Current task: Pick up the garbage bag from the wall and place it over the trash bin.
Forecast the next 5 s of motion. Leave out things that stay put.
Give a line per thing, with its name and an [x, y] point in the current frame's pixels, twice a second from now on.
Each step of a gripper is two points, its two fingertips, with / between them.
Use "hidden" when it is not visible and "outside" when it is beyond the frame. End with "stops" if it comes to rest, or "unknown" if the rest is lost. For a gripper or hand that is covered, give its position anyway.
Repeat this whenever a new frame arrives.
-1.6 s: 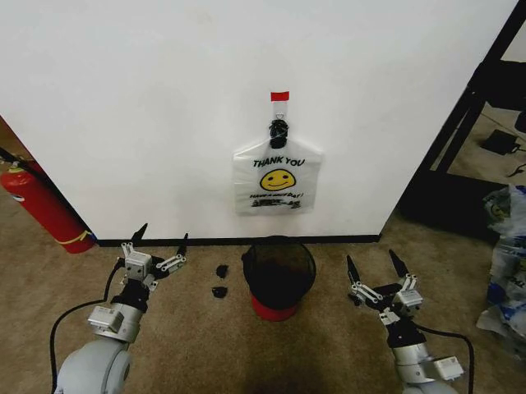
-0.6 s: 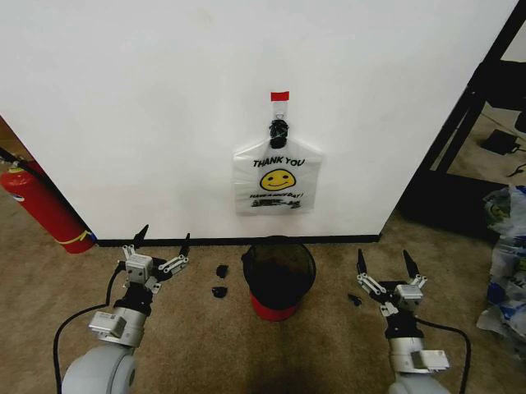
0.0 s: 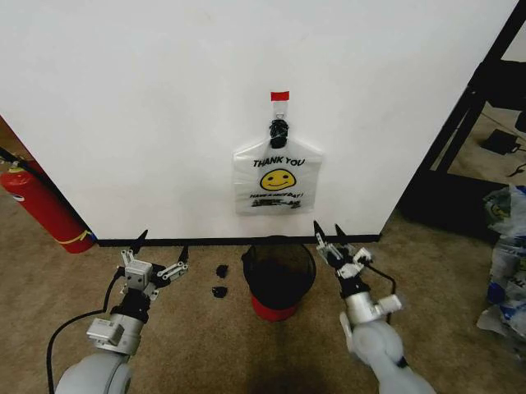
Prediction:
robot's left gripper: [147, 233]/[185, 242] [145, 239]/[184, 248] [144, 247]/[182, 255] [147, 247]/[185, 254] [146, 247]/[184, 254] [145, 247]/[183, 255] [149, 247]/[187, 255] stops
robot's right gripper: [333, 221]/[317, 219] [307, 183]/[301, 172] [293, 148]/[291, 135] [283, 150]/[279, 138] [277, 148]/[274, 140] [278, 145]/[275, 140] [276, 145]/[272, 141] [278, 146]/[275, 142] [280, 144]/[279, 143] [280, 147]/[280, 147] [285, 162]/[285, 162]

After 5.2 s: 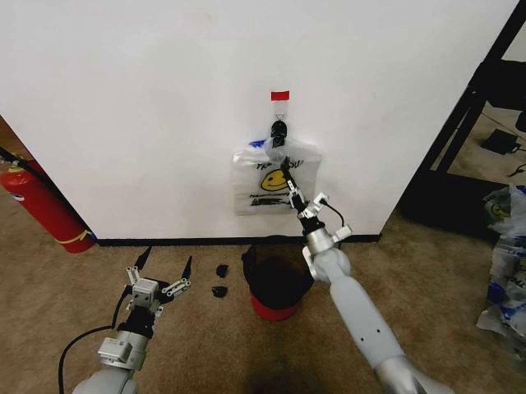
translucent plastic bag with blue handles: [277, 176] [279, 179] [279, 179] [278, 179] [278, 178] [277, 178] [277, 179] [278, 180] [284, 185] [296, 192] [300, 196]
robot's right gripper: [288, 175]/[288, 175] [299, 215]/[299, 215] [303, 214]/[302, 214] [298, 204]/[295, 203] [293, 197]/[286, 196] [278, 180]/[274, 178] [281, 180]/[281, 180] [286, 196]/[286, 196] [302, 223]/[302, 223] [313, 237]/[313, 237] [312, 241]/[312, 241]

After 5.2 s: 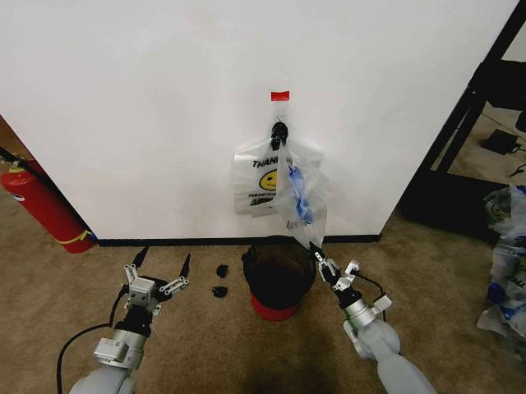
translucent plastic bag with blue handles: [299, 196] [302, 201] [295, 192] [285, 190] [283, 191] [282, 191] [283, 190] [285, 188] [288, 186] stops
robot's left gripper: [149, 246]/[186, 255] [149, 246]/[186, 255] [148, 248]/[185, 256] [150, 248]/[188, 257] [151, 251]/[188, 259] [147, 250]/[185, 259] [148, 250]/[185, 259] [153, 229]/[192, 240] [196, 201]/[227, 227] [211, 178]/[233, 208] [234, 177]/[250, 209]
robot's right gripper: [313, 244]/[313, 244] [314, 251]/[314, 251] [313, 231]/[312, 231] [336, 236]/[326, 251] [323, 211]/[307, 237] [308, 205]/[298, 219] [309, 210]/[309, 211] [324, 205]/[324, 205] [336, 190]/[336, 190] [344, 193]/[344, 193] [343, 196]/[343, 196]

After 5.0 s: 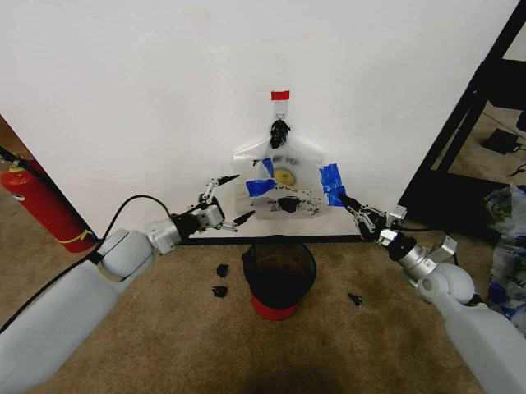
translucent plastic bag with blue handles: [290, 184] [292, 184] [291, 184] [291, 185] [292, 186] [291, 198] [292, 225] [293, 219] [289, 227] [287, 240] [287, 259]
robot's left gripper: [234, 177]/[250, 209] [252, 173]/[263, 201] [260, 187]/[265, 205] [263, 189]/[266, 205] [262, 195]/[262, 195] [260, 200]/[260, 200] [254, 207]/[254, 207] [255, 192]/[255, 192] [238, 188]/[238, 188] [242, 216]/[242, 216] [253, 246]/[253, 246]
robot's right gripper: [343, 196]/[343, 196] [345, 198]/[345, 198] [344, 198]/[344, 198] [342, 196]/[342, 196] [344, 196]/[344, 196] [340, 223]/[340, 223] [335, 246]/[335, 246] [343, 209]/[343, 209] [353, 198]/[352, 198] [346, 211]/[346, 212] [322, 241]/[322, 241]

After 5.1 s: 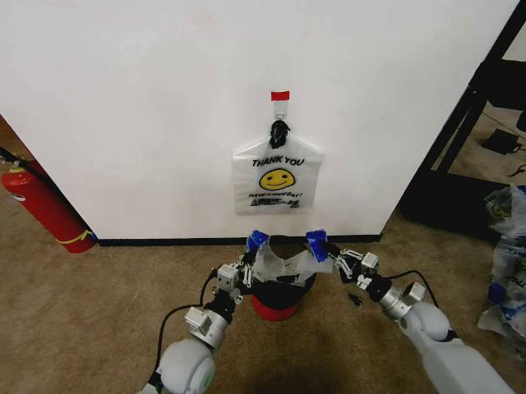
translucent plastic bag with blue handles: [287, 263] [288, 267] [286, 282] [289, 287] [293, 291] [295, 288] [296, 286] [297, 286] [296, 287] stops
robot's left gripper: [254, 249]/[255, 249] [248, 259]/[248, 259] [241, 283]/[241, 283] [241, 300]/[241, 300] [247, 299]/[247, 299] [245, 300]/[245, 300] [249, 306]/[249, 306] [250, 310]/[250, 310] [252, 315]/[252, 315] [256, 324]/[271, 338] [241, 306]/[269, 335]
robot's right gripper: [324, 243]/[324, 243] [332, 251]/[332, 251] [330, 284]/[330, 284] [332, 308]/[332, 308] [341, 319]/[341, 320] [347, 292]/[347, 293] [349, 284]/[349, 284] [346, 268]/[346, 268] [344, 264]/[344, 264] [340, 281]/[334, 291] [359, 287]/[353, 319]

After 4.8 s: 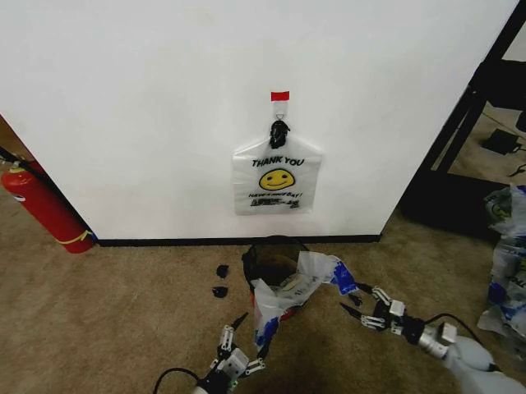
translucent plastic bag with blue handles: [295, 291] [294, 291] [294, 291] [294, 291] [294, 291] [294, 291] [301, 285] [294, 286] [291, 281] [300, 289] [302, 288]
black mesh trash bin with red base: [278, 277] [278, 277] [278, 277] [278, 277] [278, 277] [278, 277] [278, 275] [264, 280] [265, 293] [271, 296] [275, 297]
robot's left gripper: [244, 314]/[268, 337] [238, 269]/[268, 298] [240, 226]/[262, 247] [241, 236]/[262, 251] [242, 237]/[264, 249] [252, 242]/[267, 251] [255, 249]/[258, 251] [240, 259]/[241, 259] [229, 287]/[230, 286] [238, 295]/[239, 295] [242, 297]/[244, 296]
robot's right gripper: [355, 284]/[347, 305] [366, 256]/[356, 290] [372, 223]/[350, 249] [364, 229]/[341, 255] [353, 240]/[331, 269] [354, 245]/[331, 275] [354, 246]/[331, 276] [350, 249]/[328, 279] [346, 252]/[324, 282] [347, 250]/[326, 280] [351, 250]/[330, 279]

